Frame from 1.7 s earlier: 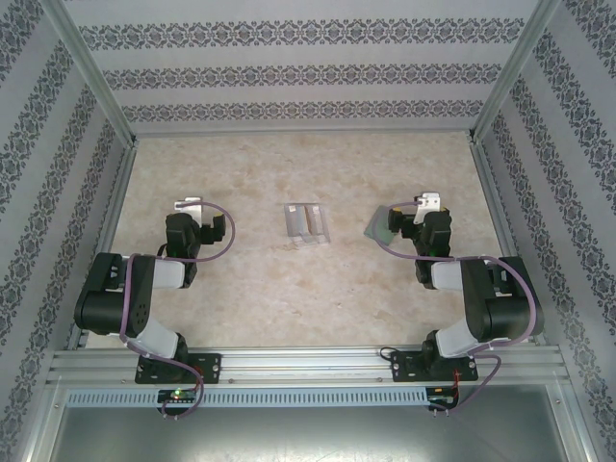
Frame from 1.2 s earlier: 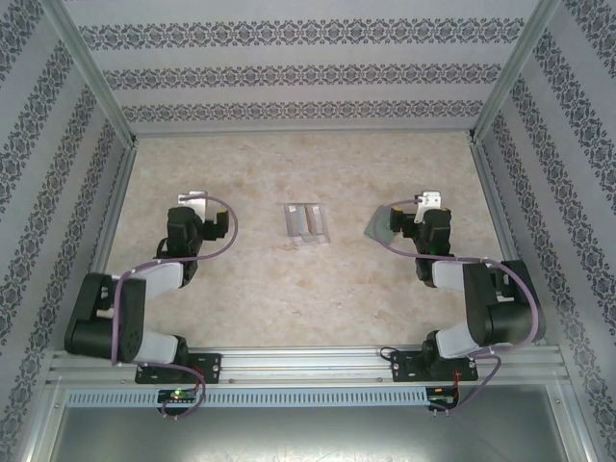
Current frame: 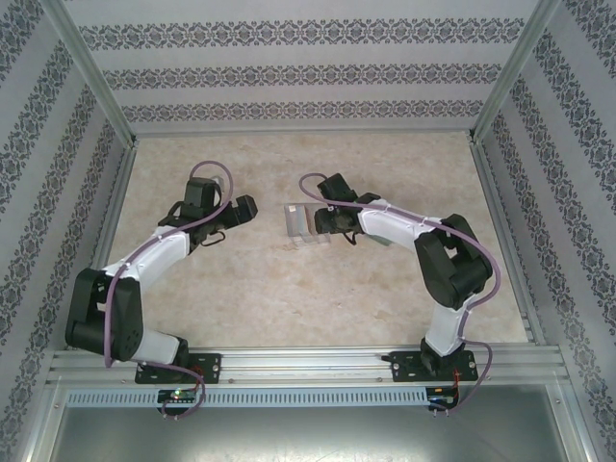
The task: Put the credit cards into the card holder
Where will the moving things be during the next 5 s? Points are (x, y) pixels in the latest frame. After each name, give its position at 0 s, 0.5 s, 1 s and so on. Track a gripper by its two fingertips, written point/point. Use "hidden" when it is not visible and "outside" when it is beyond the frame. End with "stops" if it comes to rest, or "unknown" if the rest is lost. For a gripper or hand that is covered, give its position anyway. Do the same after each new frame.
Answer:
clear plastic stand with cards: (306, 224) (305, 224) (306, 222) (306, 213) (303, 201) stops
green card holder wallet: (382, 225) (382, 225) (382, 225) (382, 225) (382, 225) (382, 225) (382, 225) (382, 225) (358, 243) (328, 266) (309, 281)
robot's left gripper: (223, 218)/(251, 208) (224, 217)/(252, 208) (221, 217)/(250, 208) (216, 216)/(246, 207) (213, 215)/(243, 207) (222, 217)/(252, 211) (233, 210)/(265, 208) (232, 206)/(264, 203) (224, 216)/(256, 212) (221, 219)/(254, 215) (240, 242)/(270, 241)
robot's right gripper: (323, 224)/(339, 222) (320, 223)/(334, 221) (323, 224)/(332, 223) (322, 213)/(325, 213) (315, 192)/(323, 193) (347, 178)/(369, 183) (380, 216)/(410, 228) (373, 218)/(401, 229) (353, 233)/(380, 233) (319, 263)/(346, 260) (311, 264)/(334, 262)

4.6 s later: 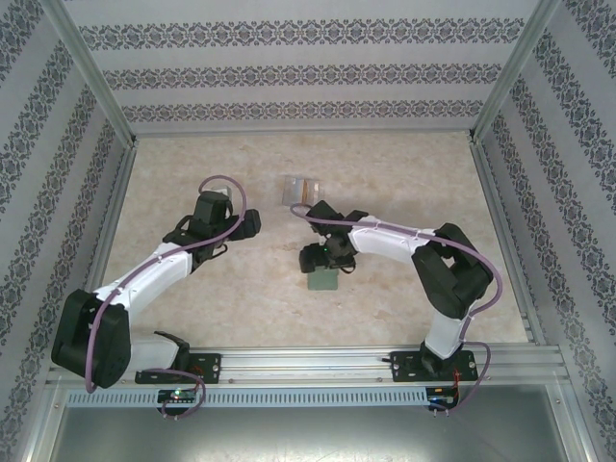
green card holder wallet: (322, 270) (305, 284) (305, 284) (305, 277) (305, 270) (305, 270) (305, 270) (306, 270) (308, 269) (310, 271) (309, 264)
robot's left gripper: (221, 223)/(253, 218) (242, 245)/(272, 243) (246, 257)/(275, 252) (250, 253)/(278, 248) (279, 262)/(293, 258) (288, 262)/(293, 260) (289, 262)/(298, 259) (281, 264)/(296, 259) (294, 261)/(297, 259) (295, 259)/(296, 259) (296, 250)/(296, 250)
robot's right gripper: (309, 268)/(336, 265) (312, 268)/(333, 265) (306, 285)/(322, 278) (308, 272)/(322, 270) (309, 268)/(321, 270) (307, 267)/(318, 265) (316, 263)/(328, 262) (319, 264)/(327, 265) (319, 264)/(326, 265) (316, 264)/(326, 265) (306, 264)/(319, 262)

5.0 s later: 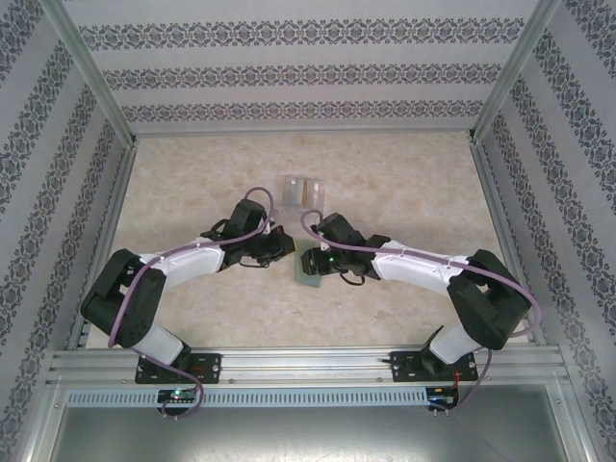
robot's left gripper: (296, 250)/(296, 249) (293, 250)/(294, 249) (293, 251)/(293, 251) (293, 253)/(293, 253) (293, 254)/(293, 253) (291, 254)/(291, 254) (286, 257)/(286, 257) (286, 243)/(297, 239) (241, 231)/(262, 220) (224, 237)/(250, 222) (222, 247)/(249, 231)
robot's right gripper: (306, 264)/(318, 262) (307, 261)/(315, 259) (313, 259)/(314, 258) (309, 261)/(318, 260) (308, 262)/(314, 261) (312, 258)/(312, 258) (333, 256)/(333, 256) (327, 251)/(342, 253) (287, 240)/(306, 237) (297, 253)/(317, 253) (311, 255)/(331, 256)

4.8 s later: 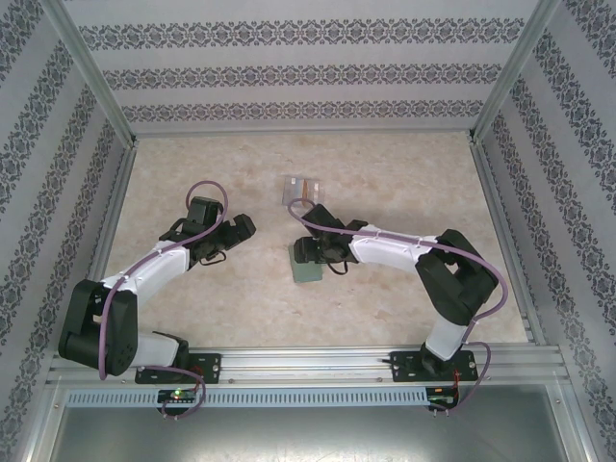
green card holder wallet: (306, 262) (306, 263) (306, 263) (306, 263) (305, 263) (305, 263) (292, 261) (287, 260) (280, 261) (272, 262) (257, 264)
robot's left gripper: (223, 244)/(249, 229) (222, 249)/(249, 233) (222, 249)/(248, 233) (222, 249)/(248, 233) (221, 257)/(247, 241) (221, 257)/(248, 241) (239, 256)/(266, 243) (244, 259)/(269, 246) (227, 255)/(249, 237) (207, 253)/(227, 230) (190, 250)/(207, 225)
robot's right gripper: (302, 254)/(322, 254) (315, 254)/(334, 253) (296, 262)/(315, 259) (310, 262)/(328, 262) (306, 263)/(321, 266) (303, 264)/(319, 267) (292, 259)/(305, 264) (284, 253)/(296, 259) (264, 252)/(275, 258) (245, 256)/(258, 260) (228, 267)/(244, 265)

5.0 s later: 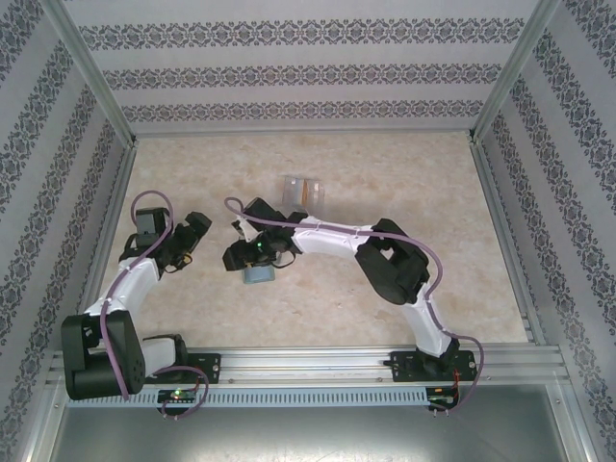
green card holder wallet: (257, 264) (240, 271) (240, 271) (240, 270) (240, 270) (240, 270) (240, 270) (240, 269) (249, 267) (271, 260) (293, 253)
robot's left gripper: (190, 250)/(207, 225) (179, 249)/(195, 223) (197, 263)/(213, 238) (213, 260)/(230, 243) (222, 261)/(239, 246) (223, 268)/(240, 254) (219, 267)/(241, 252) (201, 262)/(225, 245) (205, 263)/(229, 245) (246, 254)/(271, 239) (279, 252)/(301, 236)
robot's right gripper: (228, 268)/(244, 266) (213, 282)/(228, 272) (220, 287)/(229, 280) (233, 295)/(240, 289) (237, 298)/(246, 289) (223, 281)/(231, 270) (247, 252)/(258, 248) (251, 261)/(267, 258) (262, 264)/(264, 264) (303, 253)/(303, 253) (314, 246)/(315, 246)

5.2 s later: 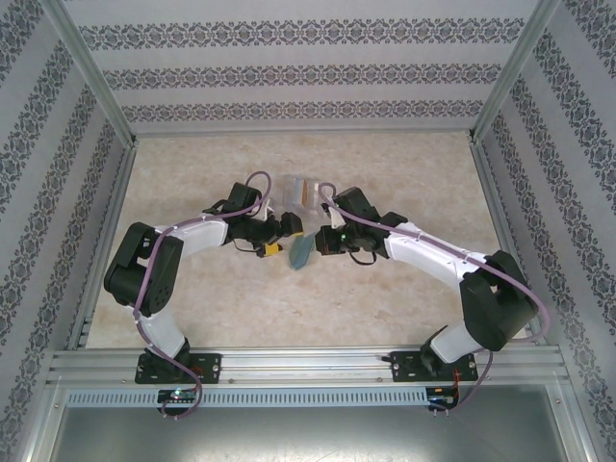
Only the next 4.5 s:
green card holder wallet: (302, 250) (308, 248) (310, 246) (313, 248) (318, 248) (323, 249) (325, 249) (329, 249) stops
robot's left gripper: (282, 248)/(303, 233) (287, 248)/(302, 241) (276, 250)/(293, 244) (271, 249)/(290, 244) (278, 249)/(293, 244) (293, 250)/(305, 246) (298, 248)/(309, 244) (300, 251)/(309, 248) (301, 246)/(311, 243) (304, 243)/(313, 240)
robot's right gripper: (318, 245)/(318, 245) (328, 238)/(328, 238) (331, 236)/(332, 236) (319, 238)/(320, 238) (346, 240)/(346, 240) (358, 246)/(359, 246) (361, 248)/(361, 248) (364, 251)/(364, 251) stops

